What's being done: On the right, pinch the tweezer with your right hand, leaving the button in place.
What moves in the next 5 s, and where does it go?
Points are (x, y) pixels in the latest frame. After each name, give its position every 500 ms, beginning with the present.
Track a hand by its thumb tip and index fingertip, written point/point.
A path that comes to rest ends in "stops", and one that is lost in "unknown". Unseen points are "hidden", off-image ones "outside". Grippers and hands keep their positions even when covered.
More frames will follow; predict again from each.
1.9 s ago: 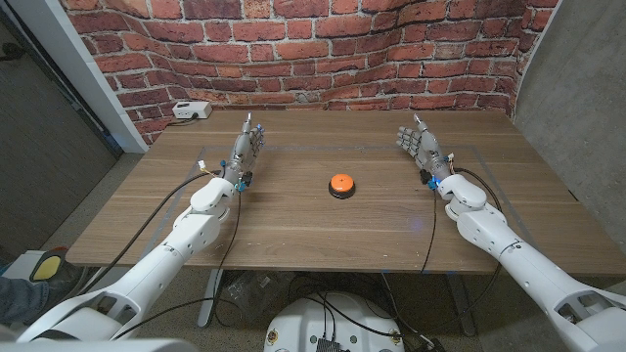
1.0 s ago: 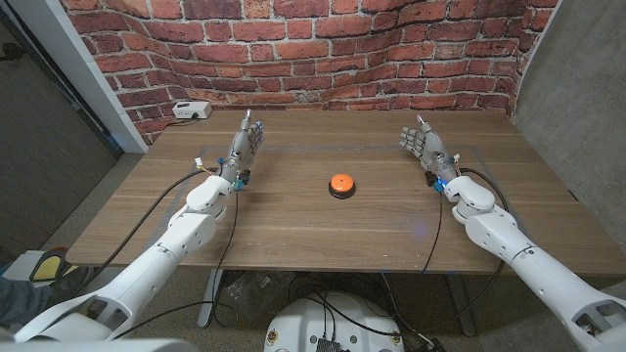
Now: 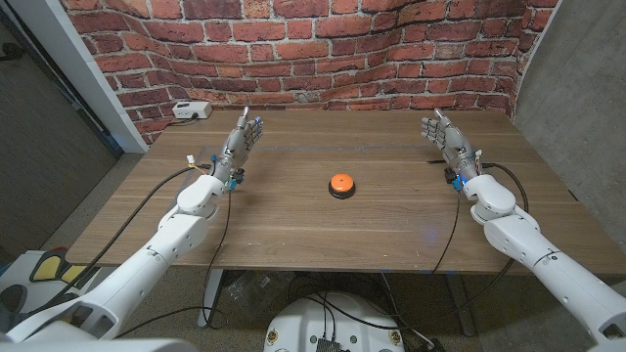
right robot hand: (436, 110)/(423, 119) (444, 106)/(434, 113) (448, 107)/(443, 111) (448, 111)/(449, 110) (446, 117)/(451, 110) (444, 121)/(449, 111) (447, 128)/(446, 114) (446, 134)/(445, 120) (446, 138)/(445, 124) (448, 142)/(445, 129) (448, 147)/(444, 136)

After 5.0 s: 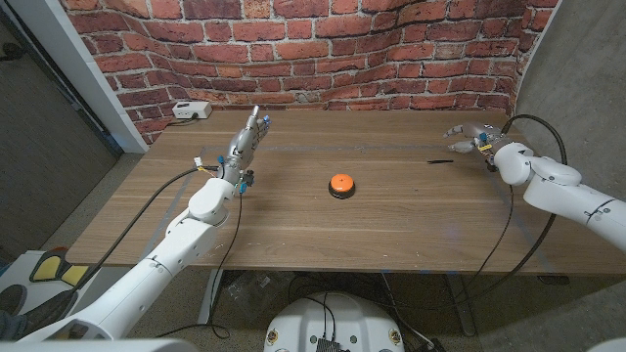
right robot hand: (448, 147)/(444, 136) (446, 152)/(441, 141) (442, 157)/(439, 147) (440, 161)/(437, 152) stops

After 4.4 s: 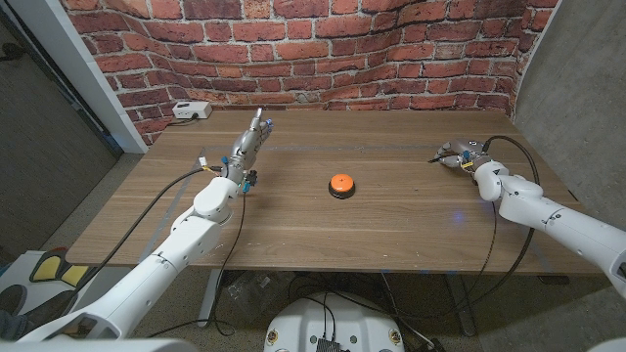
black tweezer: (442, 157) (442, 157) (442, 157) (442, 156) (444, 152) (446, 144) (447, 134) (449, 127) stops
right robot hand: (439, 160)/(436, 156) (439, 160)/(436, 156) (438, 160)/(436, 155) (437, 159)/(435, 154) (440, 154)/(438, 150) (442, 145)/(439, 140) (444, 136)/(441, 131) (446, 128)/(443, 124) stops

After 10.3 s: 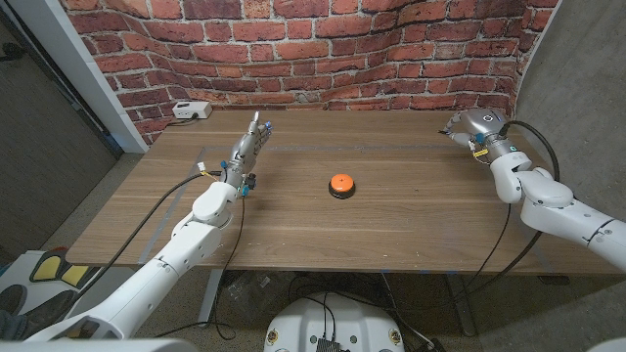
black tweezer: (452, 134) (450, 142) (448, 150) (447, 157) stops
right robot hand: (449, 135)/(445, 129) (447, 143)/(444, 136) (444, 150)/(442, 144) (443, 157)/(441, 150) (444, 161)/(442, 154) (445, 161)/(443, 153) (442, 161)/(443, 151) (439, 160)/(442, 147) (435, 147)/(436, 137) (430, 132)/(429, 125) (425, 120)/(424, 117)

